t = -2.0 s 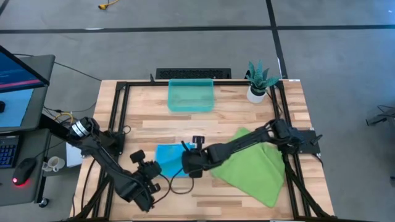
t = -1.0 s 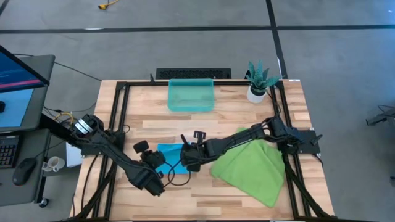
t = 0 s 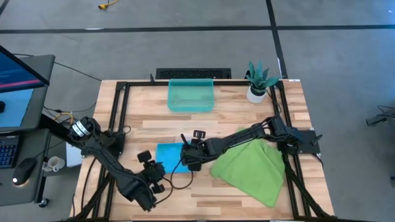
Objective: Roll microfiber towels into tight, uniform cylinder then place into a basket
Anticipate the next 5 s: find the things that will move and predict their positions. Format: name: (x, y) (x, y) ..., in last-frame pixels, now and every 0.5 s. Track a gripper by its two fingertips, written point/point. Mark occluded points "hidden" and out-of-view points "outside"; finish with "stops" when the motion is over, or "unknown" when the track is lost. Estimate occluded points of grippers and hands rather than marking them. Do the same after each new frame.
blue microfiber towel: (176, 158) (176, 158) (176, 158) (176, 158) (176, 157) (178, 150) (180, 145) (182, 146) (186, 150) stops
robot's left gripper: (163, 162)/(164, 166) (166, 157)/(168, 161) (171, 151)/(173, 154) (187, 155)/(188, 159) (184, 153)/(184, 156) (187, 137)/(189, 140) (180, 141)/(182, 144) (168, 145)/(171, 148) (183, 159)/(185, 161) (183, 152)/(185, 156) (187, 150)/(189, 153)
robot's right gripper: (191, 150)/(192, 144) (207, 148)/(208, 140) (230, 136)/(231, 129) (232, 135)/(236, 129) (230, 138)/(234, 131) (229, 136)/(233, 129) (225, 138)/(229, 131) (212, 132)/(217, 125) (212, 133)/(216, 127) (212, 134)/(216, 128) (211, 137)/(215, 131)

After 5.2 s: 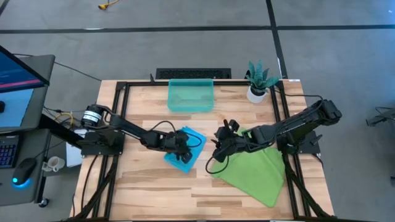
blue microfiber towel: (186, 150) (188, 151) (191, 151) (193, 152) stops
robot's left gripper: (189, 147)/(191, 150) (194, 151)/(195, 154) (179, 152)/(181, 155) (181, 158)/(183, 161) (189, 163)/(191, 167) (185, 156)/(187, 160) (185, 158)/(187, 162) (182, 163)/(184, 166) (191, 173)/(192, 176) (184, 167)/(184, 172) (181, 176)/(181, 180)
robot's right gripper: (211, 140)/(214, 134) (211, 148)/(213, 142) (205, 146)/(206, 142) (207, 144)/(208, 142) (206, 146)/(207, 144) (209, 143)/(209, 140) (209, 144)/(211, 137) (214, 151)/(215, 142) (220, 152)/(221, 143) (213, 172)/(213, 162) (209, 181)/(208, 171)

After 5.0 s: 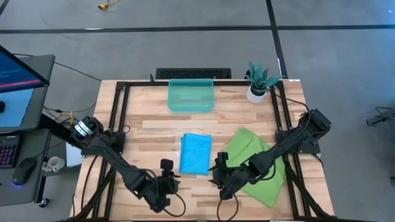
blue microfiber towel: (195, 154) (195, 154) (195, 154) (195, 154) (195, 154) (194, 156) (193, 158) (191, 160) (190, 164) (191, 170) (188, 162)
robot's left gripper: (181, 176)/(181, 180) (183, 174)/(182, 181) (185, 170)/(183, 178) (185, 169)/(184, 176) (183, 165)/(182, 172) (183, 164)/(182, 171) (182, 171)/(182, 172) (180, 179)/(180, 180) (179, 181)/(179, 181) (175, 185)/(175, 185) (176, 178)/(176, 178)
robot's right gripper: (209, 181)/(208, 171) (207, 179)/(205, 170) (206, 179)/(204, 170) (206, 175)/(205, 166) (207, 175)/(205, 167) (207, 175)/(206, 168) (206, 173)/(206, 173) (208, 175)/(207, 175) (205, 175)/(205, 175) (202, 183)/(202, 183) (204, 176)/(204, 176)

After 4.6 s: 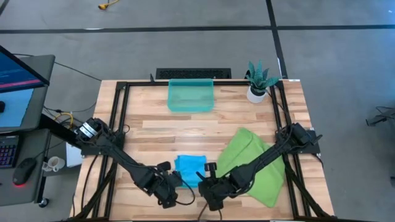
robot's left gripper: (175, 186)/(175, 186) (177, 177)/(177, 177) (175, 193)/(175, 193) (172, 182)/(172, 182) (172, 178)/(173, 179) (170, 178)/(171, 183) (182, 179)/(182, 183) (182, 177)/(182, 179) (180, 179)/(180, 181) (179, 179)/(179, 181) (181, 175)/(182, 177)
robot's right gripper: (202, 186)/(202, 185) (204, 174)/(204, 174) (206, 195)/(206, 195) (202, 184)/(202, 183) (201, 179)/(201, 178) (202, 174)/(202, 174) (201, 174)/(201, 173) (201, 174)/(201, 173) (203, 176)/(203, 170) (210, 182)/(208, 176) (205, 184)/(202, 178)

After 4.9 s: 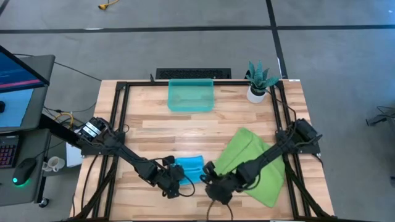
blue microfiber towel: (189, 170) (190, 169) (190, 168) (189, 168) (188, 168) (188, 168) (188, 168) (189, 172) (191, 177) (193, 183) (195, 192)
robot's left gripper: (181, 176)/(181, 178) (182, 173)/(182, 175) (182, 172)/(182, 176) (180, 172)/(181, 178) (178, 174)/(179, 180) (179, 178)/(179, 184) (181, 175)/(180, 181) (179, 172)/(179, 178) (178, 177)/(178, 177) (179, 189)/(179, 190) (177, 195)/(177, 195)
robot's right gripper: (206, 185)/(203, 180) (206, 183)/(202, 176) (203, 176)/(200, 168) (204, 177)/(202, 171) (203, 174)/(202, 173) (202, 174)/(202, 172) (202, 174)/(201, 173) (202, 174)/(201, 173) (202, 180)/(201, 178) (206, 196)/(206, 195) (209, 207)/(208, 206)

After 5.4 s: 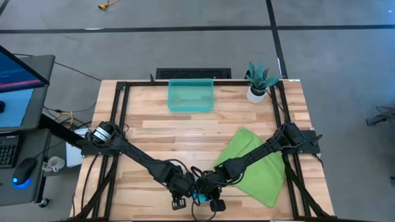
blue microfiber towel: (195, 191) (195, 189) (195, 187) (195, 182) (194, 176) (194, 172) (193, 171) (192, 170) (192, 168) (194, 169) (194, 175)
robot's left gripper: (178, 194)/(178, 195) (177, 201)/(177, 201) (177, 196)/(177, 196) (177, 188)/(177, 189) (179, 183)/(179, 183) (178, 177)/(178, 177) (179, 173)/(179, 173) (179, 171)/(179, 171) (176, 168)/(176, 169) (178, 172)/(178, 173) (178, 182)/(178, 182)
robot's right gripper: (211, 206)/(211, 205) (213, 209)/(213, 209) (212, 200)/(212, 199) (212, 195)/(211, 194) (211, 188)/(211, 187) (210, 177)/(210, 177) (211, 180)/(211, 180) (210, 181)/(210, 178) (220, 187)/(219, 181) (214, 193)/(211, 186) (209, 188)/(207, 182)

